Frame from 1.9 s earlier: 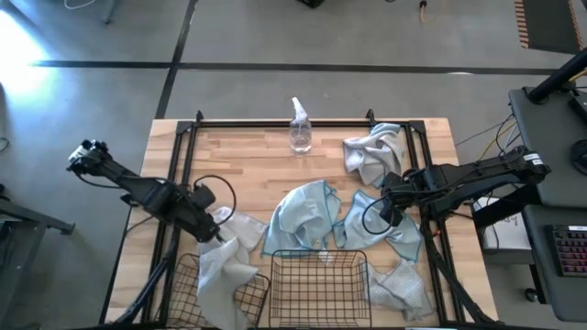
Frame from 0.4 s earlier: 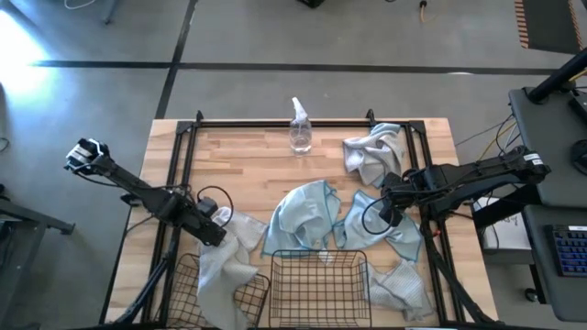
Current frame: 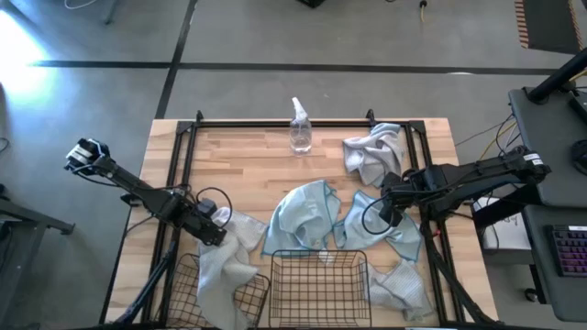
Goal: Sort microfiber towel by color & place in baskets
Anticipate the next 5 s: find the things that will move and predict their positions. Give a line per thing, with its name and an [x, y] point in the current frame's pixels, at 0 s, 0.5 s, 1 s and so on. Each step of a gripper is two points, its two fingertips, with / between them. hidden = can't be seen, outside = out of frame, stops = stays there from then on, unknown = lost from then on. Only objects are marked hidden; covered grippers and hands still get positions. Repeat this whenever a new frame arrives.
light gray microfiber towel: [235, 231] [235, 231] [223, 216] [233, 226] [213, 279] [194, 303] [211, 296] [220, 302] [220, 307] stops
robot's left gripper: [213, 234]/[216, 236] [223, 231]/[223, 231] [220, 216]/[220, 216] [218, 240]/[218, 240] [183, 299]/[183, 299] [176, 317]/[176, 317] [201, 301]/[201, 301] [199, 294]/[200, 303] [213, 266]/[215, 275] [219, 243]/[222, 251] [225, 241]/[228, 249]

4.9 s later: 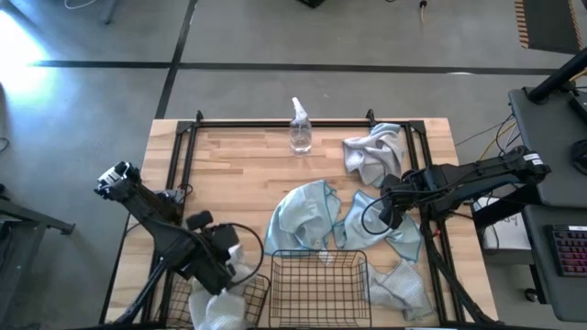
robot's left gripper: [224, 240]/[228, 248] [223, 246]/[226, 254] [221, 237]/[225, 245] [229, 244]/[232, 252] [230, 240]/[234, 248] [230, 234]/[234, 242] [227, 241]/[231, 249] [234, 255]/[238, 262] [238, 260]/[243, 267] [234, 260]/[238, 266] [236, 264]/[237, 264]

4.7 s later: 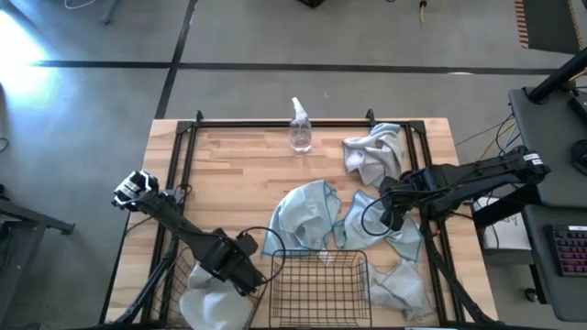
light gray microfiber towel: [215, 309] [215, 307] [215, 306] [214, 304] [213, 302] [213, 301] [214, 301] [215, 301] [215, 302] [214, 300] [216, 296]
robot's left gripper: [234, 262]/[238, 267] [236, 261]/[236, 261] [225, 296]/[225, 296] [197, 314]/[197, 314] [208, 326]/outside [218, 328]/outside [245, 318]/[247, 321] [251, 313]/[251, 313] [250, 295]/[250, 295] [252, 275]/[252, 275] [252, 260]/[252, 260]

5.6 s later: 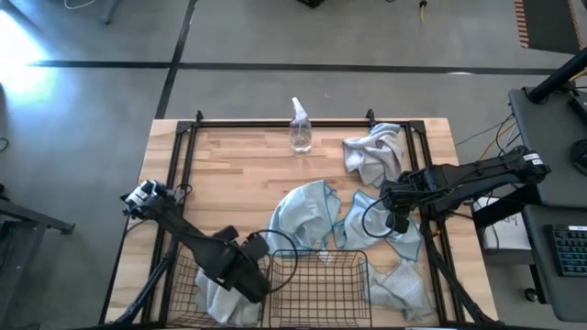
robot's left gripper: [251, 259]/[251, 259] [263, 230]/[263, 230] [262, 187]/[262, 187] [265, 160]/[265, 160] [272, 145]/[272, 145] [296, 154]/[296, 154] [311, 158]/[311, 158] [313, 151]/[313, 151] [311, 155]/[311, 155] [308, 161]/[308, 161] [303, 161]/[303, 161]
robot's right gripper: [392, 209]/[393, 206] [392, 213]/[393, 210] [381, 193]/[382, 190] [380, 187]/[381, 183] [380, 178]/[382, 175] [385, 170]/[387, 166] [391, 168]/[393, 165] [396, 175]/[397, 171] [394, 180]/[395, 176] [394, 168]/[396, 165] [393, 161]/[396, 158]

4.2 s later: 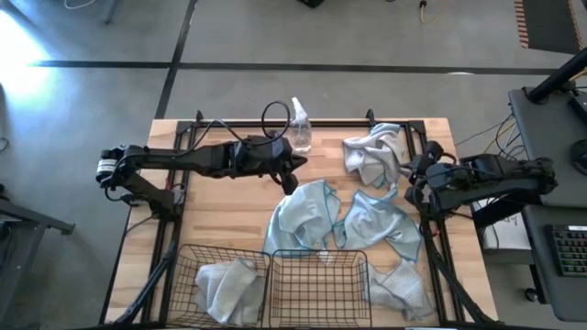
robot's left gripper: [308, 158]/[308, 158] [308, 161]/[308, 161] [302, 160]/[302, 160] [301, 156]/[301, 156] [299, 155]/[299, 155] [296, 159]/[296, 159] stops
robot's right gripper: [395, 171]/[397, 168] [394, 163]/[396, 160] [386, 158]/[389, 156] [383, 157]/[386, 153] [378, 166]/[381, 163] [367, 156]/[369, 152] [374, 155]/[376, 150] [382, 160]/[384, 156] [382, 159]/[384, 154] [383, 159]/[384, 156] [380, 156]/[380, 156]

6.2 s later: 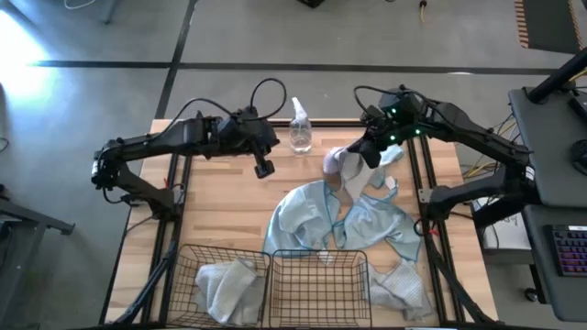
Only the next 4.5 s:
light gray microfiber towel: [352, 169] [334, 191] [315, 213] [297, 236] [277, 259] [250, 273] [246, 262] [244, 264] [240, 267] [238, 269]
robot's left gripper: [279, 140]/[279, 140] [264, 130]/[264, 130] [257, 114]/[257, 114] [251, 100]/[251, 100] [249, 96]/[249, 96] [239, 100]/[239, 100] [226, 98]/[226, 98] [220, 96]/[220, 96] stops
robot's right gripper: [348, 150]/[348, 150] [333, 169]/[333, 169] [315, 190]/[315, 190] [299, 220]/[298, 220] [270, 253]/[270, 253] [235, 268]/[235, 268] [223, 252]/[223, 252] [222, 256]/[222, 256] [234, 261]/[234, 261] [240, 270]/[240, 265]

